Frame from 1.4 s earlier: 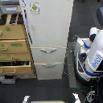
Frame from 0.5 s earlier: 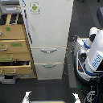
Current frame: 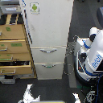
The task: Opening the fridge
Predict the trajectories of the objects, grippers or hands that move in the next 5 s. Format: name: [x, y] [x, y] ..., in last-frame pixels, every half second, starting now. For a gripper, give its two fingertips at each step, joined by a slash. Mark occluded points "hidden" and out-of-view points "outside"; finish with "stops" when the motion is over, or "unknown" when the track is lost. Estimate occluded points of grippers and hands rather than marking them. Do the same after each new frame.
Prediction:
robot's right gripper: [33, 86]/[39, 94] [34, 80]/[40, 87] [34, 73]/[40, 79] [32, 61]/[39, 65] [30, 51]/[38, 53] [30, 47]/[38, 50] [26, 43]/[34, 46] [26, 39]/[34, 42] [28, 36]/[36, 38] [26, 35]/[34, 36] [27, 32]/[35, 32]

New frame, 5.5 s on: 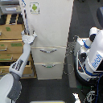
white fridge door: [48, 22] [48, 22] [48, 22] [48, 22] [48, 22] [47, 23] [46, 26] [49, 31] [56, 36] [66, 40] [75, 40]
robot's right gripper: [25, 31]/[32, 32] [23, 29]/[31, 30] [26, 29]/[31, 29] [26, 32]/[29, 32] [27, 33]/[28, 33] [26, 35]/[28, 36] [29, 47]/[31, 48] [37, 54]/[38, 55] [39, 65]/[41, 69] [32, 61]/[36, 67] [47, 50]/[53, 56]

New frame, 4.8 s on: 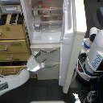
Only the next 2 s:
white fridge door: [72, 41] [79, 40] [83, 38] [85, 36] [87, 33]
robot's right gripper: [38, 52]/[43, 58] [62, 51]/[69, 59] [82, 60]/[91, 74] [70, 64]/[76, 78] [44, 70]/[49, 81]

